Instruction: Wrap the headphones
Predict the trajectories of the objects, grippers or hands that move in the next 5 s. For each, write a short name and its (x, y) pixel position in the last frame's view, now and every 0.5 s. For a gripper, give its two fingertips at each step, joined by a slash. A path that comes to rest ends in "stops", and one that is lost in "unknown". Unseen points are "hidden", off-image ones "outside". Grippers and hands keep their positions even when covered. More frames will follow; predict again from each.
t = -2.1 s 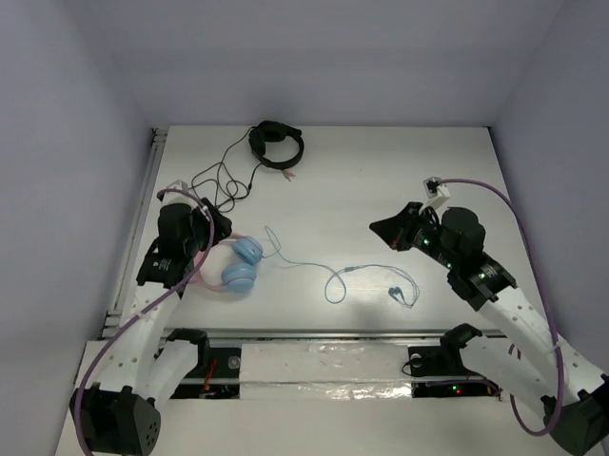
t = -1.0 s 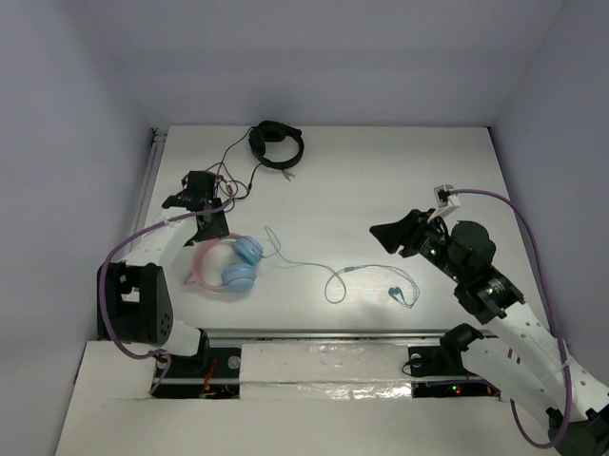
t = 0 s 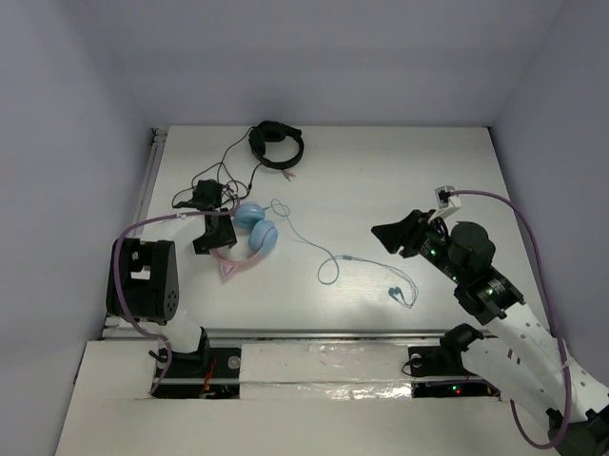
pink and blue cat-ear headphones: (245, 235) (251, 235) (265, 237) (290, 210) (301, 186) (308, 161) (310, 144) (311, 138) (308, 137) (296, 149) (286, 139)
robot's left gripper: (210, 251)/(229, 246) (217, 259)/(233, 254) (228, 250)/(231, 249) (252, 190)/(256, 190) (267, 183)/(271, 183) (277, 161)/(280, 160) (277, 139)/(280, 139) (278, 137)/(282, 137) (274, 133)/(277, 133) (269, 157)/(272, 156) (275, 148)/(277, 147)
robot's right gripper: (372, 227)/(381, 227) (369, 226)/(378, 226) (368, 222)/(377, 222) (364, 225)/(373, 224) (343, 225)/(359, 219) (335, 217)/(340, 216) (356, 210)/(364, 207) (342, 217)/(353, 211) (345, 192)/(345, 192) (345, 152)/(345, 152) (332, 197)/(332, 197)

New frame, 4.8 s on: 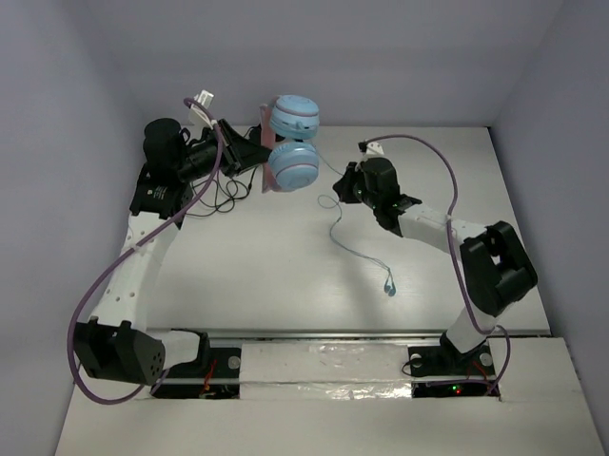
pink and blue cat-ear headphones: (289, 143) (282, 132) (264, 110) (274, 131) (291, 190) (308, 252) (310, 273) (324, 274) (324, 247) (327, 215) (330, 196)
robot's left gripper: (274, 153)/(275, 152) (271, 150)/(272, 147) (254, 135)/(254, 131) (238, 149)/(241, 146) (246, 197)/(250, 196) (274, 235)/(278, 237) (276, 251)/(280, 253) (296, 249)/(300, 252) (299, 225)/(302, 227) (305, 191)/(308, 192) (307, 171)/(309, 173)
robot's right gripper: (334, 185)/(334, 185) (323, 206)/(323, 206) (309, 245)/(309, 245) (300, 267)/(300, 267) (310, 266)/(310, 266) (320, 252)/(320, 252) (351, 229)/(351, 229) (363, 229)/(363, 229) (354, 228)/(354, 228) (340, 226)/(348, 224) (326, 235)/(342, 228)

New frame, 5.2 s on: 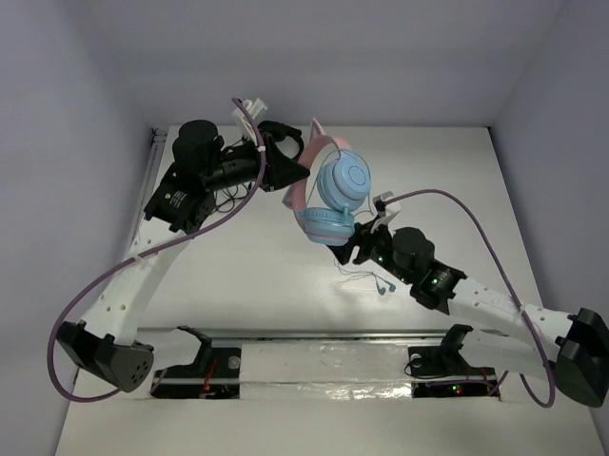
pink and blue cat-ear headphones: (331, 191) (331, 176) (333, 170) (334, 165) (334, 163) (334, 159) (324, 124) (295, 116) (294, 161) (309, 240) (316, 271)
robot's left gripper: (307, 168)/(309, 170) (305, 155)/(308, 156) (306, 150)/(309, 151) (307, 147)/(310, 148) (307, 145)/(310, 146) (306, 141)/(309, 142) (285, 125)/(288, 124) (257, 130)/(261, 128) (250, 161)/(255, 160) (268, 230)/(273, 232) (287, 246)/(291, 249)
robot's right gripper: (326, 237)/(342, 230) (324, 244)/(338, 238) (332, 242)/(332, 242) (334, 246)/(349, 243) (332, 243)/(348, 242) (330, 244)/(330, 244) (325, 266)/(325, 266) (310, 290)/(310, 290) (320, 278)/(320, 278) (344, 250)/(344, 250) (366, 230)/(366, 230)

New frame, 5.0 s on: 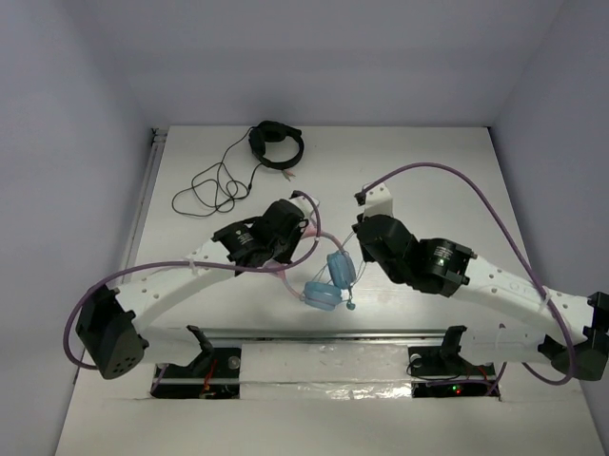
pink and blue cat-ear headphones: (316, 271) (315, 269) (313, 265) (320, 267) (328, 269) (336, 274) (331, 270) (330, 257) (332, 245) (332, 228) (332, 223)
robot's left gripper: (287, 246)/(291, 249) (281, 239)/(285, 241) (276, 239)/(281, 242) (288, 246)/(292, 248) (301, 245)/(304, 247) (310, 246)/(313, 249) (304, 243)/(308, 246) (302, 237)/(305, 239) (303, 227)/(306, 228) (302, 218)/(305, 219) (298, 215)/(302, 216)
robot's right gripper: (365, 230)/(365, 230) (371, 230)/(371, 230) (374, 220)/(374, 220) (362, 229)/(362, 229) (325, 241)/(325, 241) (363, 222)/(363, 222) (376, 225)/(386, 226) (365, 205)/(390, 206) (373, 214)/(373, 214) (360, 235)/(363, 235) (359, 236)/(362, 235)

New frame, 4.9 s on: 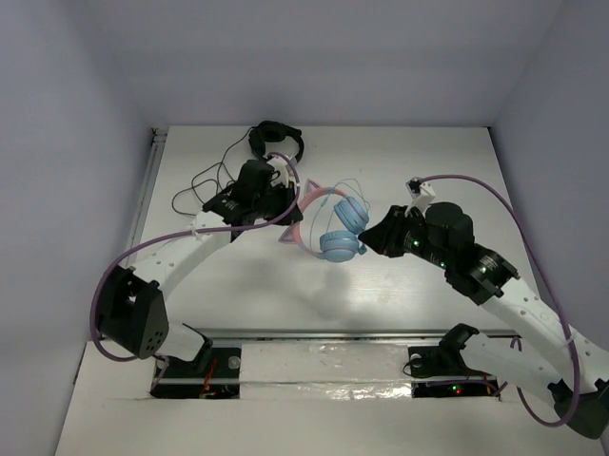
robot's right gripper: (358, 236)/(361, 235) (359, 233)/(364, 233) (356, 234)/(363, 234) (360, 235)/(361, 235) (368, 240)/(369, 240) (363, 246)/(363, 246) (360, 253)/(367, 251) (358, 245)/(365, 242) (353, 248)/(360, 245) (349, 250)/(356, 246) (343, 255)/(346, 254)

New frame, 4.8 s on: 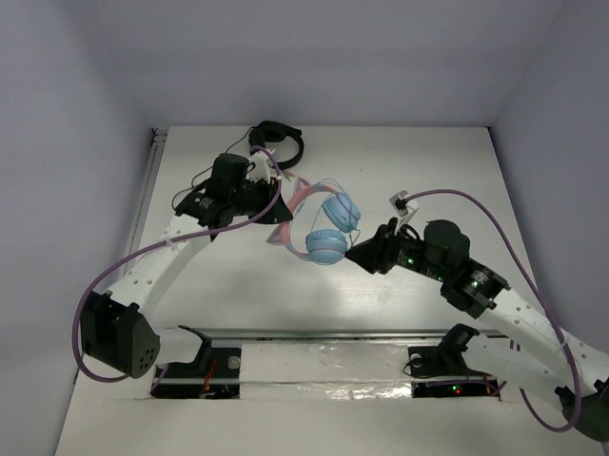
pink and blue cat-ear headphones: (321, 223) (324, 216) (324, 219) (321, 230) (318, 213) (319, 193) (318, 186) (316, 190) (338, 206) (344, 219) (353, 230)
robot's left gripper: (290, 216)/(293, 216) (290, 208)/(294, 209) (294, 206)/(297, 207) (289, 221)/(293, 222) (282, 204)/(286, 205) (282, 180)/(286, 180) (287, 178)/(291, 178) (282, 196)/(286, 195) (301, 210)/(305, 209) (313, 228)/(317, 227) (313, 233)/(317, 232)
robot's right gripper: (344, 253)/(349, 250) (347, 256)/(347, 256) (367, 244)/(367, 244) (388, 208)/(388, 208) (377, 246)/(377, 246) (341, 260)/(341, 260) (321, 267)/(321, 267) (319, 265)/(319, 265) (320, 250)/(320, 250) (332, 238)/(332, 238) (326, 241)/(332, 243)

